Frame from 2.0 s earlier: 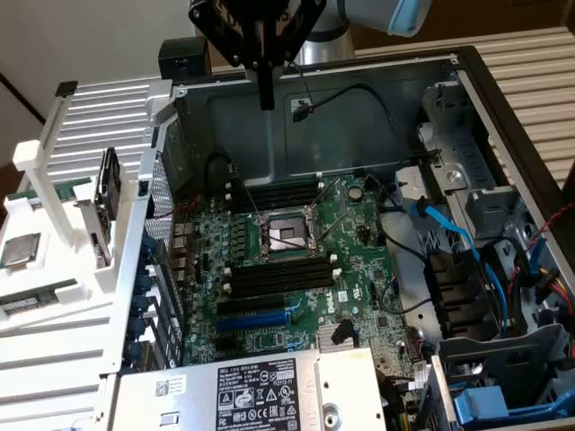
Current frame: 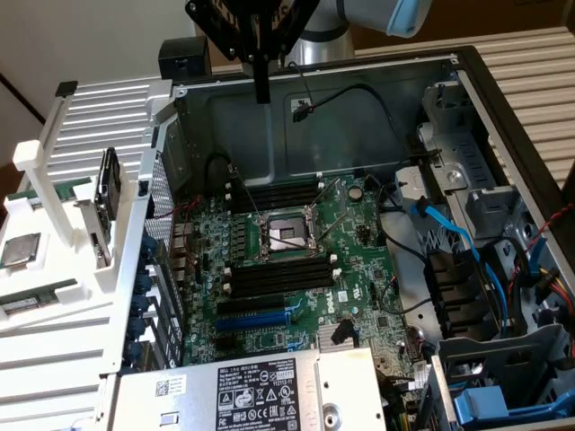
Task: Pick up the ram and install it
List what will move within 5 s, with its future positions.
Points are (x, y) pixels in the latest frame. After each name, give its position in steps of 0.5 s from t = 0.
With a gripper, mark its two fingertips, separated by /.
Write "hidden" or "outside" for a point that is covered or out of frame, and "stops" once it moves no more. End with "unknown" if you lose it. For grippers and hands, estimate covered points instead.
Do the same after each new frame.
black robot gripper: (260, 102)/(267, 102) (238, 105)/(246, 104) (218, 107)/(225, 106) (197, 110)/(204, 109) (175, 113)/(182, 112) (153, 117)/(161, 116) (132, 122)/(140, 121) (107, 128)/(115, 127) (82, 133)/(91, 133) (63, 136)/(71, 136) (43, 139)/(52, 139)

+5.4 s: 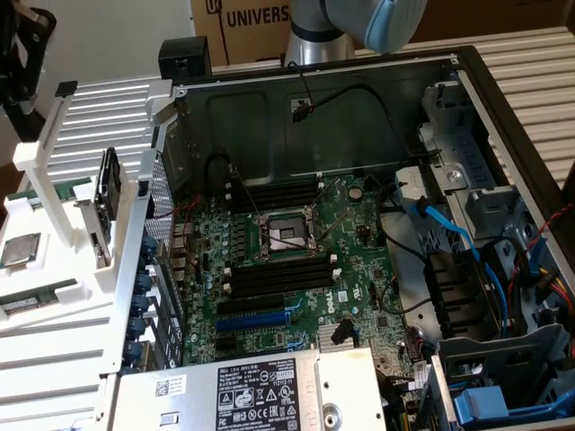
black robot gripper: (28, 142)/(37, 141) (12, 141)/(20, 140) (2, 139)/(6, 137) outside outside outside outside outside outside outside outside

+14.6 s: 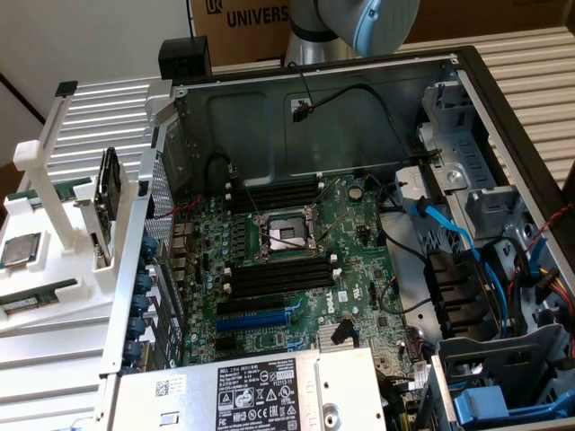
black robot gripper: outside outside outside outside outside outside (3, 242)/(6, 232) (6, 250)/(9, 240) (8, 257)/(11, 245) (10, 261)/(13, 248) (11, 264)/(15, 250)

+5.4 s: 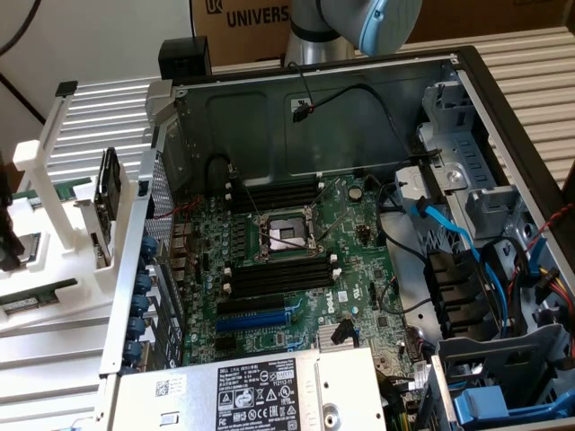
black robot gripper: (13, 268)/(16, 252) (18, 269)/(21, 254) (23, 271)/(26, 256) (28, 274)/(31, 259) (30, 276)/(33, 261) (31, 277)/(35, 262) (33, 279)/(37, 264) (35, 281)/(38, 266) (37, 284)/(40, 269) (39, 287)/(41, 272) (40, 288)/(42, 274)

